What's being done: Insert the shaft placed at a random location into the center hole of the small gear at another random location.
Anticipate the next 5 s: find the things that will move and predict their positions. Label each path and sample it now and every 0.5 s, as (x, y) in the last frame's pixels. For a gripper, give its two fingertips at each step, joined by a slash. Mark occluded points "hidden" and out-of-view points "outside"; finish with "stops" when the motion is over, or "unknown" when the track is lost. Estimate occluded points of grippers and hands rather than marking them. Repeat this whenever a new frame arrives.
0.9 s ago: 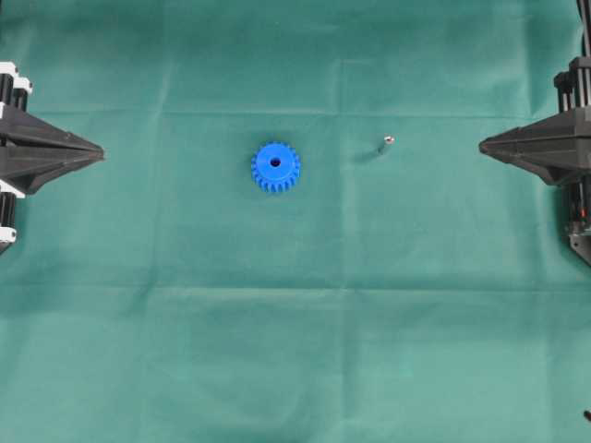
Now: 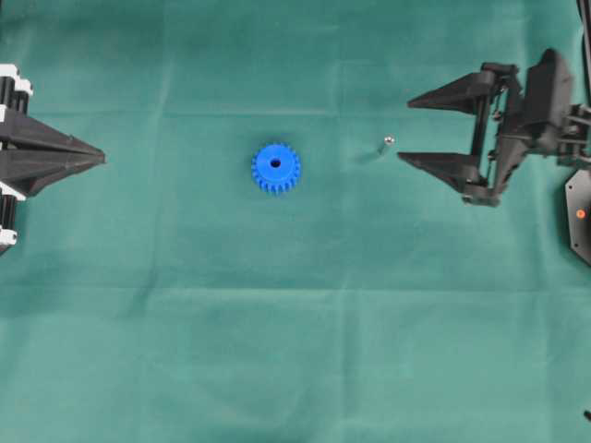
small metal shaft: (385, 146) (385, 146) (385, 146) (384, 137) (384, 129) (345, 134) (290, 140) (277, 142) (276, 149) (275, 156) (276, 158)
robot's right gripper: (393, 157)/(403, 98) (378, 157)/(391, 109) (377, 146)/(383, 123) (375, 137)/(377, 129) (382, 120)/(384, 112) (343, 130)/(345, 122) (273, 137)/(275, 129) (265, 137)/(266, 129) (264, 153)/(265, 145) (263, 153)/(264, 145) (265, 160)/(266, 152)

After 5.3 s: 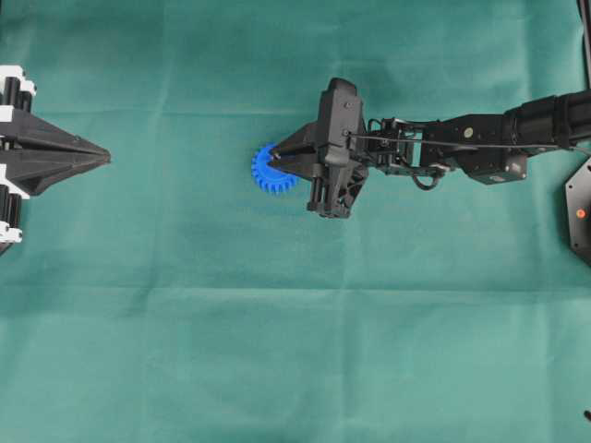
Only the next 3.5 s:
robot's right gripper: (265, 161)/(266, 153) (263, 162)/(264, 154) (259, 185)/(266, 133) (262, 173)/(269, 120) (284, 174)/(290, 121) (295, 175)/(302, 121) stops

